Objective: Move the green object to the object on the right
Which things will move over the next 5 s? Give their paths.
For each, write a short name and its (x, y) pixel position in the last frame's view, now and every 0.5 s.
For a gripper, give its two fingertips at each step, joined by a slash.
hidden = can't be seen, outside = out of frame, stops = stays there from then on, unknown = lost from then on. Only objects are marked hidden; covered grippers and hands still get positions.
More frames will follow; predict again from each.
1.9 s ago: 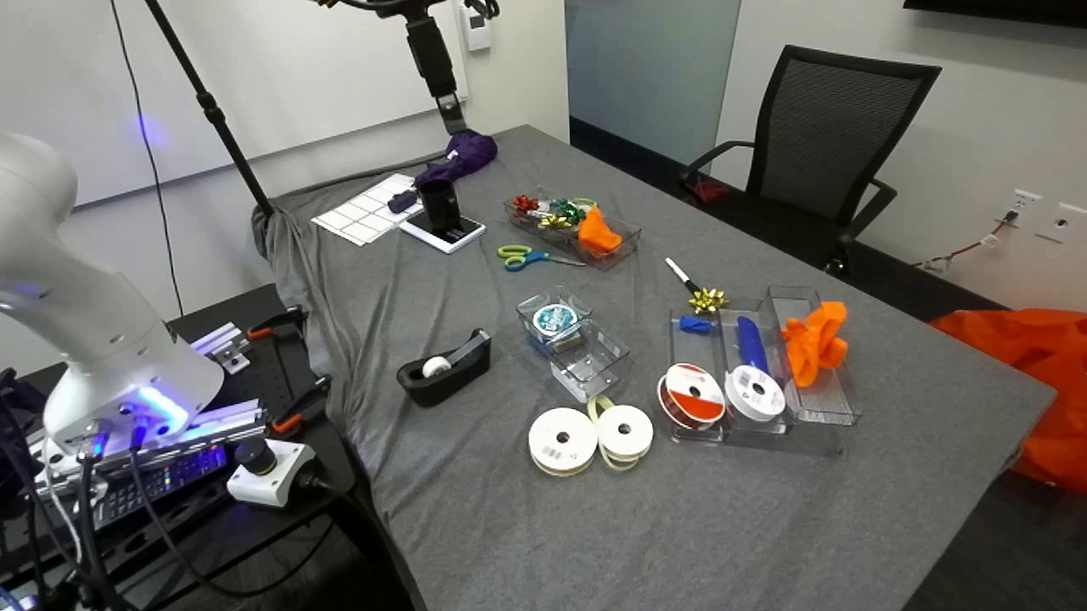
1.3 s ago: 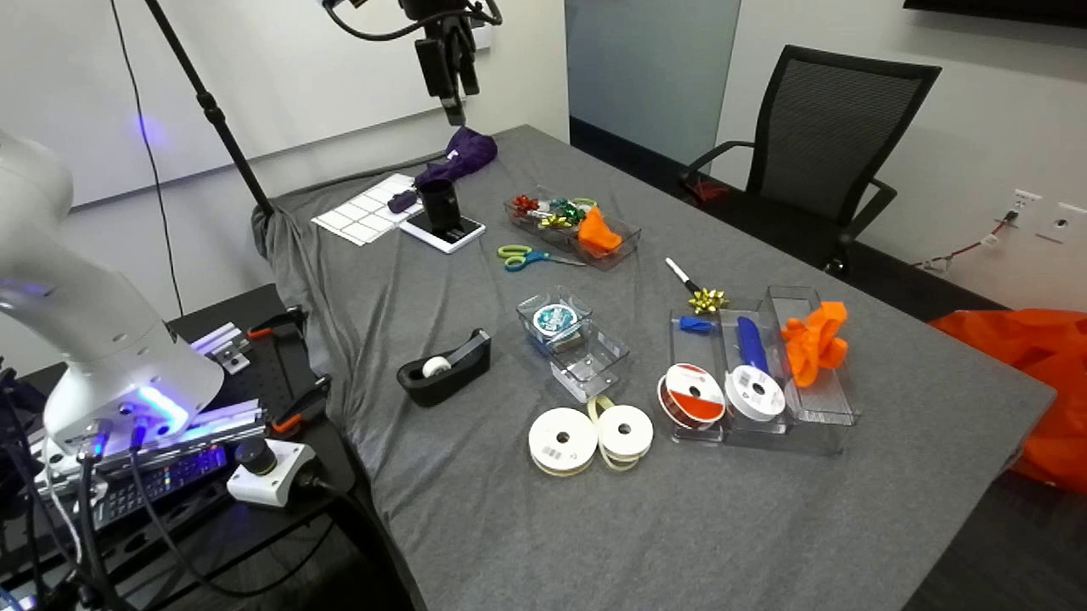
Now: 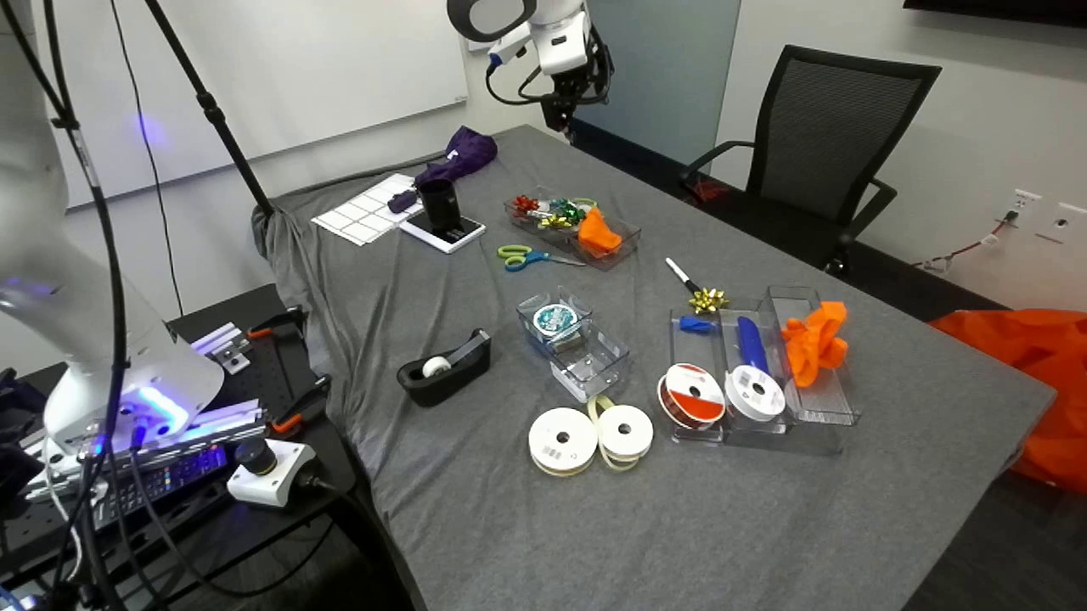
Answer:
gripper: (574, 137)/(603, 103) (575, 137)/(604, 104) (572, 168)/(605, 143) (571, 193)/(605, 173) (569, 206)/(601, 188) (564, 216)/(594, 200) (570, 219)/(585, 209) (578, 219)/(579, 219) (580, 219)/(581, 219) (587, 202)/(589, 201) (571, 206)/(587, 194)

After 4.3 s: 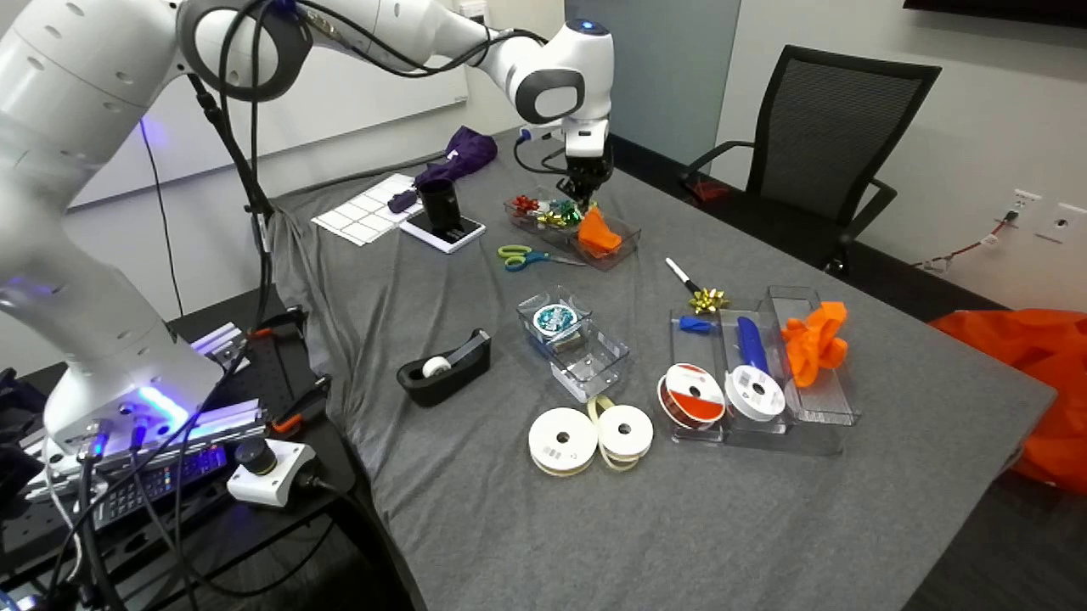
green gift bow: (567, 212) (566, 212) (566, 212) (566, 212) (566, 212) (569, 212) (573, 209) (585, 205) (613, 198) (641, 197) (672, 220)
gripper: (584, 211)/(585, 211) (582, 202)/(591, 196) (559, 208)/(582, 192) (552, 213)/(580, 195) (561, 211)/(576, 202) (565, 215)/(581, 206) (574, 216)/(575, 216) (586, 196)/(587, 196) (604, 178)/(605, 178) (646, 192)/(647, 191) (677, 204)/(677, 203)

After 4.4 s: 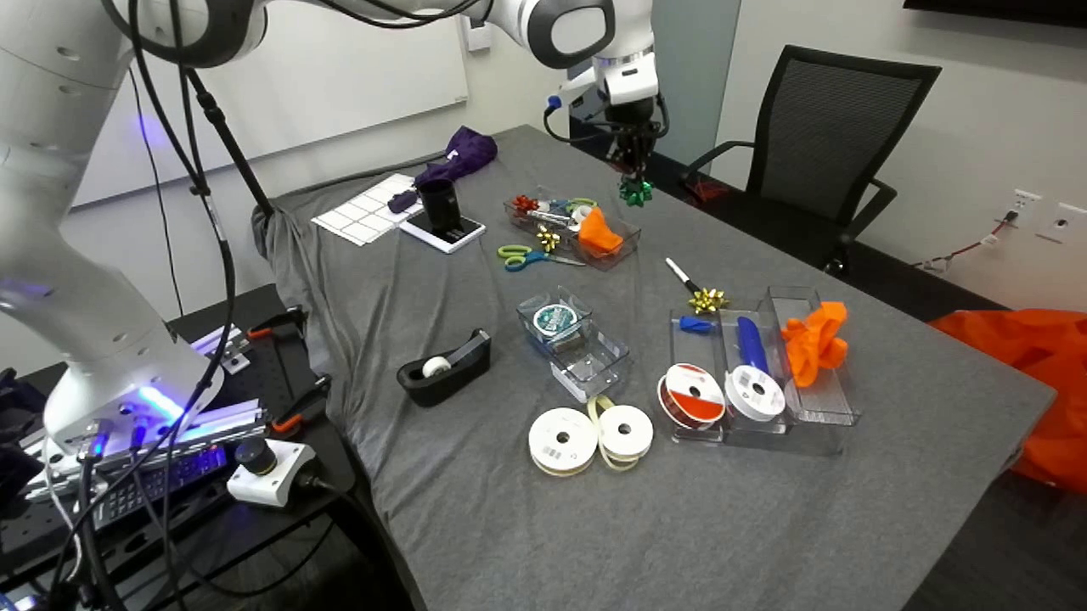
green gift bow: (635, 192) (666, 216) (697, 239) (726, 263) (734, 295) (742, 326) (748, 354) stops
gripper: (637, 187)/(638, 187) (672, 202)/(672, 201) (696, 224)/(696, 224) (727, 257)/(726, 256) (746, 276)/(745, 276) (764, 276)/(755, 277) (765, 272)/(741, 274) (725, 270)/(707, 262) (652, 259)/(649, 240) (606, 257)/(617, 233) (583, 252)/(603, 225)

